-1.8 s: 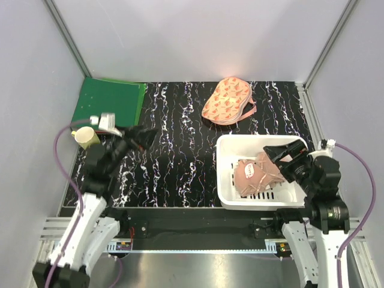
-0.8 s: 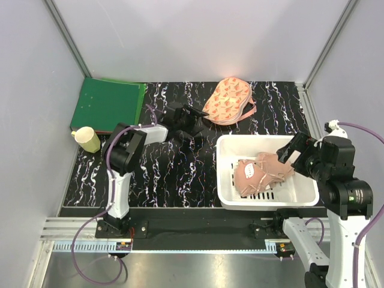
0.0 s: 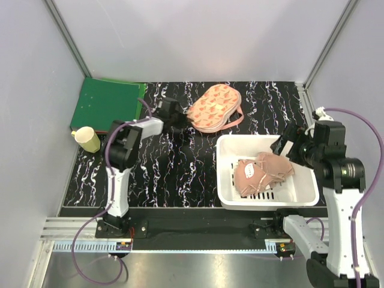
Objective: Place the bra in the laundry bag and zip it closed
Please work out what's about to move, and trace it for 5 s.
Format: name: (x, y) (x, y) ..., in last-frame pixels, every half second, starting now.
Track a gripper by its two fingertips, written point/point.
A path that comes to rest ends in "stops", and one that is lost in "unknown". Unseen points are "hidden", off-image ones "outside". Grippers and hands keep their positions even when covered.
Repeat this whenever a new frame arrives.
peach floral mesh laundry bag: (215, 109) (197, 131) (179, 153) (174, 160) (174, 160) (173, 160) (173, 160) (173, 160) (173, 161) (175, 161) (181, 162)
robot's left gripper: (191, 120)/(191, 120) (161, 149)/(161, 149) (158, 174)/(158, 174) (157, 173)/(157, 173) (157, 174)/(157, 174) (156, 171)/(156, 171) (150, 175)/(155, 166) (176, 162)/(186, 161) (183, 160)/(191, 160) (185, 161)/(185, 161) (177, 152)/(177, 152)
robot's right gripper: (272, 146)/(294, 154) (235, 144)/(254, 146) (180, 148)/(199, 149) (179, 149)/(198, 151) (180, 153)/(198, 153) (175, 168)/(189, 165) (178, 172)/(193, 168) (205, 157)/(224, 153) (228, 163)/(246, 162) stops

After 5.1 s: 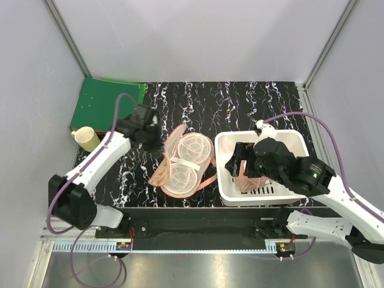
peach floral mesh laundry bag: (183, 163) (165, 166) (161, 166) stops
dusty pink bra: (259, 172) (259, 172) (259, 172) (260, 174) (265, 164) (253, 121) (199, 111) (178, 143) (169, 169) (166, 175) (166, 174)
robot's left gripper: (164, 150)/(164, 150) (119, 152)/(135, 148) (155, 153)/(169, 153) (129, 150)/(152, 151) (133, 153)/(156, 154) (149, 157)/(169, 154) (141, 163)/(156, 156) (129, 177)/(146, 167) (136, 174)/(154, 162) (143, 171)/(160, 163) (157, 158)/(160, 157)
robot's right gripper: (227, 165)/(246, 164) (239, 154)/(260, 160) (233, 158)/(253, 162) (237, 165)/(246, 169) (260, 152)/(260, 152) (256, 99)/(256, 99) (196, 90)/(196, 90) (171, 125)/(171, 125) (174, 159)/(186, 159) (178, 151)/(190, 151) (182, 159)/(190, 160)

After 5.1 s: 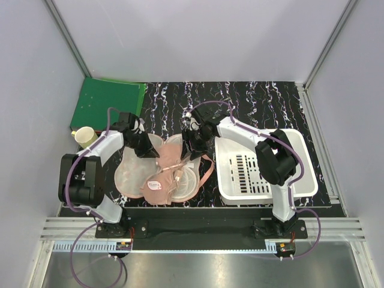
dusty pink bra: (166, 174) (167, 170) (168, 164) (170, 165) (172, 165) (173, 166) (176, 166) stops
robot's left gripper: (158, 155)/(158, 155) (160, 149)/(160, 149) (163, 143)/(163, 143) (167, 147)/(167, 147) (160, 156)/(168, 145) (149, 171)/(161, 164) (158, 172)/(158, 172) (165, 180)/(167, 178) (134, 181)/(146, 169) (109, 190)/(116, 178) (115, 186)/(116, 183)
robot's right gripper: (182, 159)/(190, 159) (179, 156)/(191, 157) (181, 151)/(194, 152) (182, 149)/(195, 151) (183, 150)/(197, 151) (184, 148)/(198, 148) (188, 148)/(201, 147) (189, 149)/(202, 148) (190, 148)/(203, 147) stops

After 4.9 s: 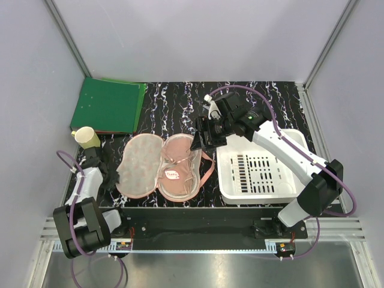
peach floral mesh laundry bag: (161, 167) (161, 166) (171, 163) (179, 164) (184, 165) (185, 166) (185, 167) (185, 172) (183, 182) (182, 182) (179, 180)
robot's left gripper: (114, 187)/(117, 183) (116, 176)/(116, 176) (146, 162)/(146, 162) (182, 168)/(182, 168) (199, 181)/(206, 182) (166, 146)/(178, 143) (170, 135)/(171, 134) (171, 148)/(171, 148) (152, 172)/(154, 171) (163, 175)/(171, 172) (189, 186)/(196, 187)
robot's right gripper: (192, 149)/(205, 148) (193, 153)/(206, 152) (193, 154)/(206, 153) (196, 150)/(211, 151) (204, 147)/(219, 149) (204, 149)/(219, 150) (206, 150)/(222, 150) (206, 146)/(221, 146) (205, 148)/(220, 147) (204, 148)/(220, 148) (208, 152)/(225, 152)

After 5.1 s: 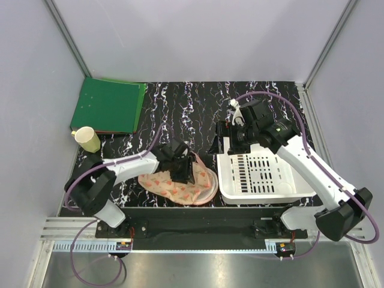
peach floral mesh laundry bag: (179, 180) (177, 161) (175, 156) (174, 157) (170, 155) (167, 151) (165, 146) (165, 145) (166, 142) (165, 140) (165, 139)
robot's left gripper: (187, 182)/(194, 182) (179, 148)/(187, 144) (157, 159)/(171, 153) (141, 170)/(157, 163) (147, 167)/(148, 166) (144, 163)/(144, 163) (147, 161)/(147, 161) (138, 161)/(146, 152) (150, 171)/(158, 167) (161, 178)/(168, 177) (161, 168)/(169, 167)
robot's right gripper: (210, 153)/(227, 153) (208, 149)/(225, 149) (191, 143)/(208, 142) (174, 157)/(191, 155) (167, 168)/(186, 167) (164, 169)/(182, 170) (162, 161)/(177, 163) (165, 160)/(169, 161) (170, 155)/(172, 156) (169, 152)/(170, 153) (168, 153)/(169, 154)

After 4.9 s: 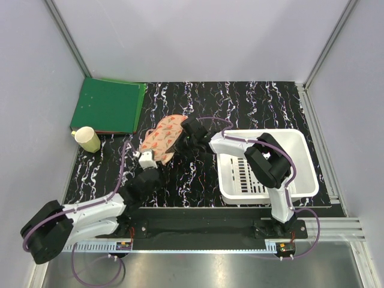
peach floral mesh laundry bag: (164, 139) (165, 138) (166, 137) (168, 141) (172, 140) (174, 139) (171, 139) (167, 140) (166, 140) (164, 140) (158, 141)
robot's left gripper: (160, 170)/(168, 169) (160, 162)/(167, 161) (162, 161)/(162, 161) (159, 170)/(159, 170) (170, 172)/(170, 172) (175, 171)/(175, 171) (166, 170)/(166, 170) (169, 173)/(169, 173) (173, 172)/(173, 172) (174, 170)/(174, 170) (162, 168)/(162, 168)
robot's right gripper: (168, 152)/(169, 154) (167, 153)/(169, 154) (169, 155)/(170, 155) (174, 159)/(175, 159) (179, 156)/(193, 160) (179, 162)/(180, 163) (180, 159)/(180, 159) (185, 155)/(191, 155) (182, 156)/(196, 159) (180, 159)/(186, 161) (188, 155)/(188, 155)

